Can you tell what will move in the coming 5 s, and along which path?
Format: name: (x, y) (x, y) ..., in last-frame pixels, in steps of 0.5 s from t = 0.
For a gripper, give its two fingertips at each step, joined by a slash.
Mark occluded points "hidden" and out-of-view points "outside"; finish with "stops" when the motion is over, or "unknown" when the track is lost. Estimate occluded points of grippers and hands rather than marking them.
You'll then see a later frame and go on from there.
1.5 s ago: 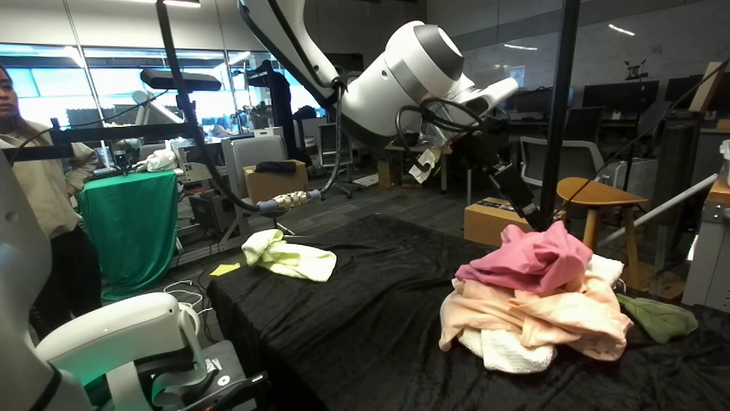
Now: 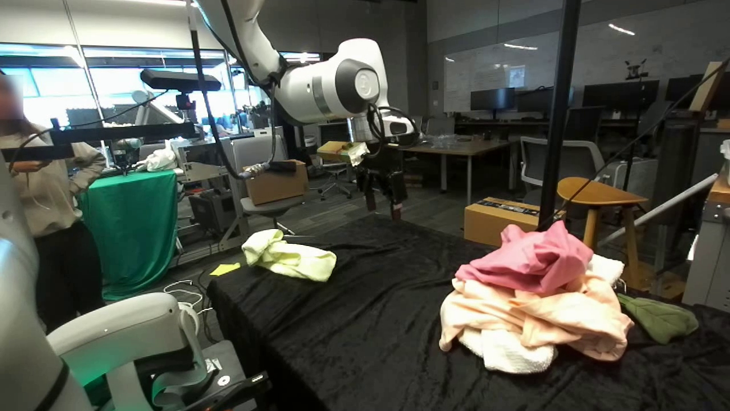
gripper: (397, 218)/(374, 210) (353, 240)/(330, 231) (322, 254)/(299, 243) (302, 251)/(282, 239) (291, 247)/(275, 232) (278, 251)/(265, 235) (268, 252)/(256, 235) (260, 246)/(251, 228) (258, 251)/(249, 232) (257, 254)/(250, 239) (258, 250)/(256, 246)

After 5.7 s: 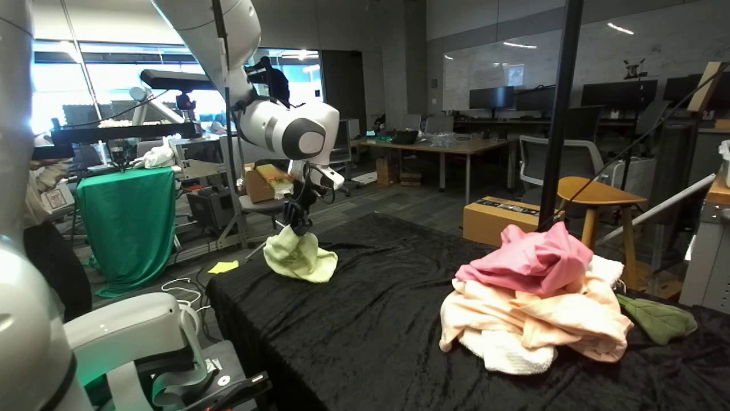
light green towel: (298, 257) (322, 246) (383, 227) (437, 215) (474, 217) (503, 227) (532, 236) stops
gripper: (290, 245)/(289, 243) (329, 234)/(328, 232) (389, 200)/(387, 198) (444, 176)/(442, 174) (500, 176)/(497, 174) (543, 191)/(535, 188) (571, 193)/(542, 183) (539, 181)/(503, 170) (468, 157)/(433, 146) (430, 154)/(392, 140) (411, 166)/(371, 149)

